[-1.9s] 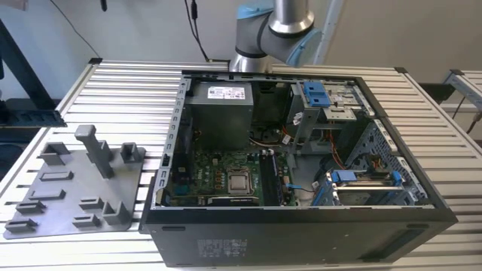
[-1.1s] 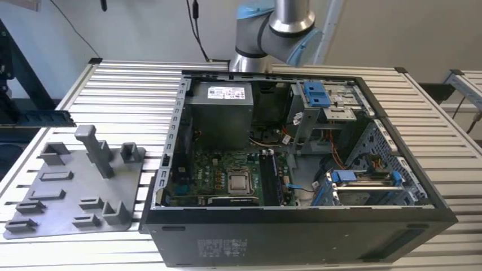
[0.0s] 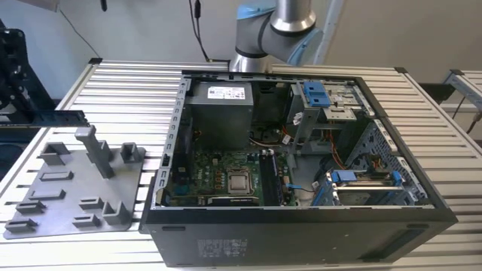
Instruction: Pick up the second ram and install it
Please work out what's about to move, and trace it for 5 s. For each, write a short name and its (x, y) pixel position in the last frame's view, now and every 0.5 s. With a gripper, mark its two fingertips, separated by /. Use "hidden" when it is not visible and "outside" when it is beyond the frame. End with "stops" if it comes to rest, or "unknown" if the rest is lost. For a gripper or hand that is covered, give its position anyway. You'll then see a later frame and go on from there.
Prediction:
RAM stick with white label: (35, 119) (47, 119) (61, 119) (75, 119) (89, 119) (104, 119) (119, 119) (134, 119) (150, 119) (165, 119) (181, 119)
gripper: (24, 122)/(23, 124) (35, 122)/(34, 124) (51, 122)/(50, 124) (66, 121)/(64, 124) (81, 121)/(80, 124) (96, 121)/(95, 123) (112, 121)/(111, 123) (127, 121)/(127, 123) (142, 121)/(142, 123) (157, 121)/(157, 123) (172, 120)/(172, 123)

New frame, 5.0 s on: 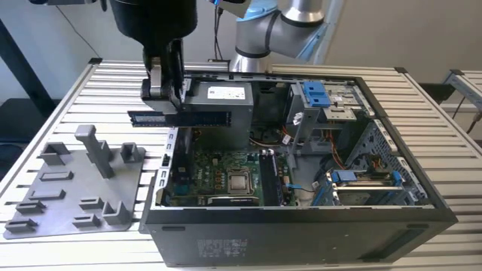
RAM stick with white label: (181, 119) (195, 119) (209, 119) (221, 119) (236, 119) (250, 119) (263, 119) (274, 119) (281, 119) (284, 117) (283, 113)
gripper: (172, 120)/(172, 123) (187, 120)/(187, 122) (201, 120)/(201, 122) (215, 120)/(215, 122) (228, 120)/(228, 122) (242, 120)/(242, 122) (255, 119)/(256, 122) (267, 119)/(268, 121) (275, 119)/(276, 121) stops

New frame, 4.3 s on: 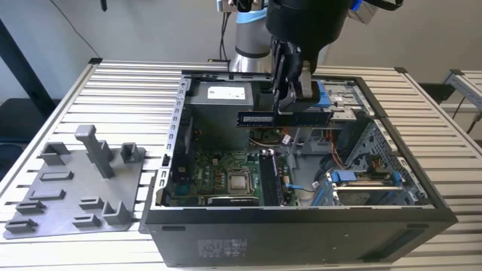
RAM stick with white label: (285, 119) (283, 115) (282, 110) (281, 106) (280, 101) (281, 96) (282, 91) (283, 88) stops
gripper: (279, 119)/(279, 121) (279, 119)/(279, 121) (277, 114)/(278, 116) (276, 108)/(276, 110) (275, 102)/(275, 104) (274, 96)/(274, 97) (275, 91)/(275, 92) (277, 87)/(277, 88) stops

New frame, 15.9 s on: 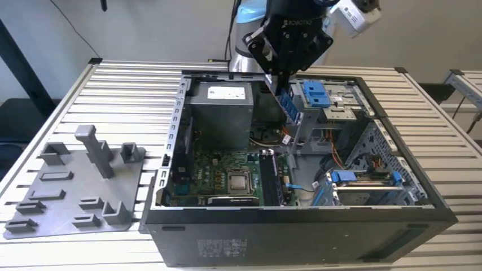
RAM stick with white label: (281, 97) (281, 98) (280, 98) (280, 99) (279, 99) (279, 100) (279, 101) (279, 104) (279, 106) (279, 108) (278, 110)
gripper: (279, 92)/(276, 92) (279, 92)/(276, 92) (279, 92)/(276, 92) (278, 92)/(276, 92) (278, 92)/(276, 92) (278, 92)/(276, 92) (278, 94)/(276, 94) (279, 96)/(277, 96) (279, 98)/(277, 98) (279, 101)/(276, 101) (278, 103)/(276, 103)

